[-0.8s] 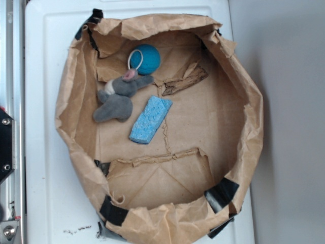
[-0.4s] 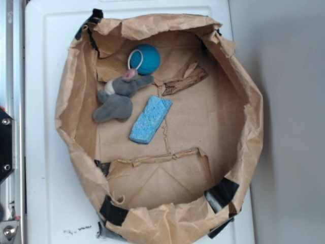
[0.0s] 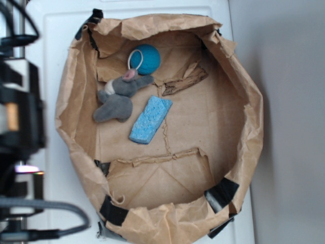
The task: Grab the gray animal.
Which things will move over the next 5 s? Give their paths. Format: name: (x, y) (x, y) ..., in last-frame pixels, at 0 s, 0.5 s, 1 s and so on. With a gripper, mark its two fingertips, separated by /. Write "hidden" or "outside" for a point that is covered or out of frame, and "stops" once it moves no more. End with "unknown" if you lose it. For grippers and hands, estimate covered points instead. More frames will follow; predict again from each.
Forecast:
gray plush rabbit: (120, 98) (120, 98) (120, 98) (121, 97) (125, 96) (131, 100) (138, 107) (132, 107) (126, 105) stops
blue ball: (145, 59) (145, 59) (145, 59) (145, 59) (145, 59) (147, 61) (150, 64) (149, 60) (146, 57) hidden hidden
black robot gripper: outside (59, 87)/(59, 151) (63, 79)/(61, 145) (96, 90)/(94, 142) (119, 83)/(118, 125) (131, 83)/(128, 120) (137, 88)/(129, 122) (125, 91)/(121, 118) (104, 82)/(107, 116) (104, 79)/(113, 114) (115, 85)/(129, 117)

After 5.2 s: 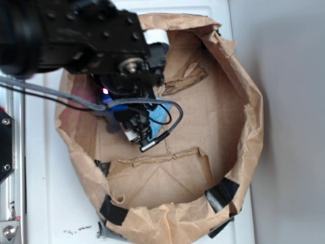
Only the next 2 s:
gray plush rabbit: (126, 105) (126, 105) (126, 103) (127, 101) (132, 97)
blue sponge: (153, 121) (155, 121) (159, 119) (173, 119) (173, 119)
black robot gripper: (118, 86)/(133, 118) (120, 88)/(131, 120) (122, 95)/(127, 117) (122, 96)/(126, 111) (117, 90)/(121, 107)

